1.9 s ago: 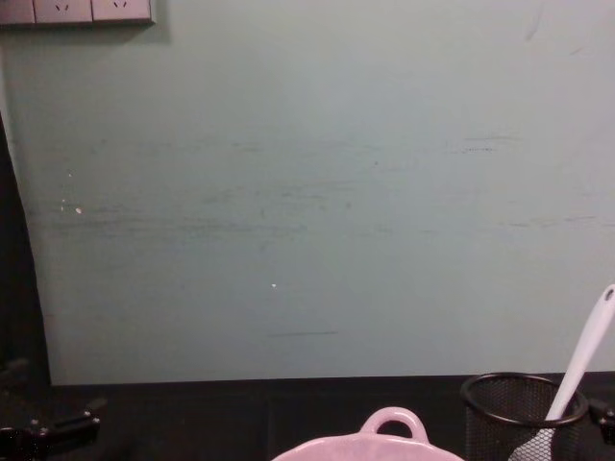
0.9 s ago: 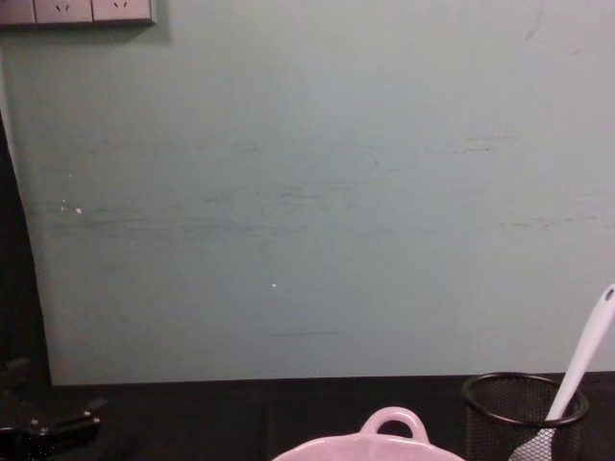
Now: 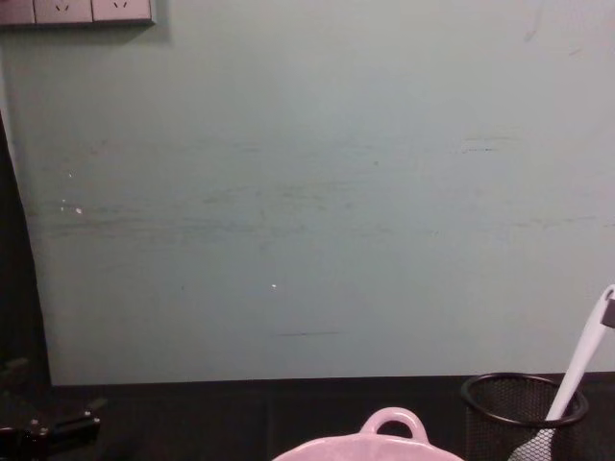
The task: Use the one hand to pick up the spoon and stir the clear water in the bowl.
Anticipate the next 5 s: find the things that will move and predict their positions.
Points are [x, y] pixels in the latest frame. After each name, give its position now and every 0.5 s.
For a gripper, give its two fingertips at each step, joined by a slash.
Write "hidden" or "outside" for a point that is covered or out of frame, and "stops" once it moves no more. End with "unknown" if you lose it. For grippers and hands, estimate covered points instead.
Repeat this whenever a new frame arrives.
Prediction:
white silicone spatula: [561, 403] [561, 403] [561, 403] [561, 403] [560, 402] [554, 399] [558, 375] [544, 261] [442, 236] [395, 304] [349, 373]
robot's right gripper: [612, 315]/outside [568, 300]/[612, 340] [553, 297]/[597, 335] [550, 296]/[592, 333] [559, 304]/[583, 325] [573, 313]/[579, 319] [576, 279]/[583, 282] [543, 157]/[551, 158] [422, 133]/[430, 132] [343, 213]/[350, 210] [328, 276]/[334, 270]

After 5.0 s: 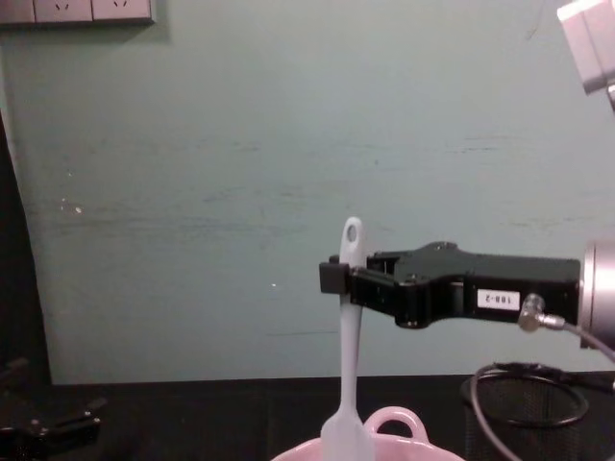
white silicone spatula: [349, 373] [347, 392] [351, 398] [340, 398] [325, 396] [342, 386] [366, 381] [331, 402] [296, 423] [336, 388] [384, 396]
robot's right gripper: [328, 276]/[334, 270] [327, 298]/[333, 293] [327, 298]/[333, 293] [343, 331]/[348, 324] [285, 324]/[292, 316] [307, 300]/[314, 294] [375, 291]/[381, 285] [354, 319]/[361, 312] [271, 318]/[278, 311] [304, 301]/[311, 294] [353, 309]/[361, 302]

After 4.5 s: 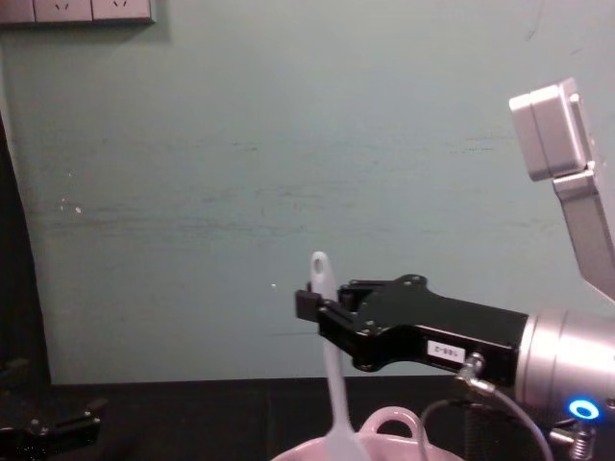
white silicone spatula: [336, 388] [384, 396] [370, 392] [356, 389] [342, 386] [358, 404] [374, 423] [343, 403] [368, 392] [406, 397] [343, 434]
robot's right gripper: [304, 301]/[311, 294] [353, 309]/[361, 302] [342, 322]/[350, 315] [266, 324]/[275, 317] [310, 295]/[318, 290] [386, 290]/[394, 285] [350, 313]/[358, 307] [299, 310]/[307, 305] [357, 286]/[365, 282] [400, 292]/[408, 288] [313, 328]/[321, 322]

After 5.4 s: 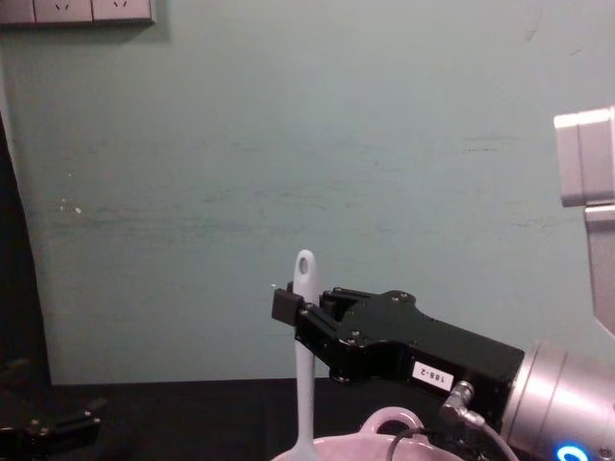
white silicone spatula: [305, 403] [373, 377] [393, 406] [344, 431] [332, 400] [381, 380] [406, 358] [432, 296] [499, 275] [544, 289] [544, 342]
robot's right gripper: [280, 301]/[288, 296] [343, 286]/[351, 281] [387, 304]/[396, 299] [309, 326]/[318, 320] [301, 298]/[310, 293] [373, 289]/[381, 285] [384, 270]/[393, 266] [414, 188]/[423, 186] [509, 138]/[517, 138] [556, 178]/[564, 180] [557, 232]/[565, 235]

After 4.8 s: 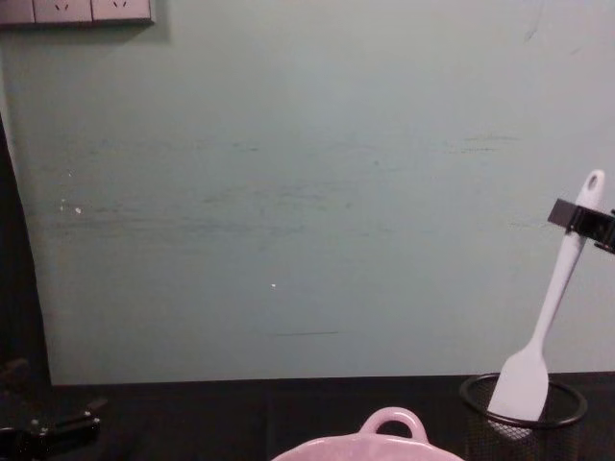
white silicone spatula: [548, 318] [539, 377] [532, 401] [532, 408] [535, 408] [538, 408] [542, 407] [549, 408] [552, 407] [559, 407] [561, 409]
robot's right gripper: [558, 212]/[566, 215] [550, 267]/[558, 270] [541, 296]/[549, 299] [538, 303]/[546, 305] [531, 300]/[548, 306] [516, 294]/[560, 309] [512, 292]/[567, 312] [520, 302]/[579, 317] [527, 316]/[593, 310] [546, 327]/outside [554, 329]/outside

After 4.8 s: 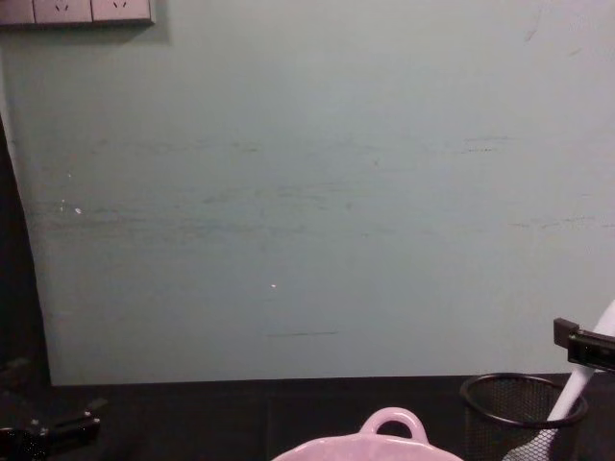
robot's right gripper: [561, 331]/outside [553, 325]/outside [602, 337]/outside outside outside stops

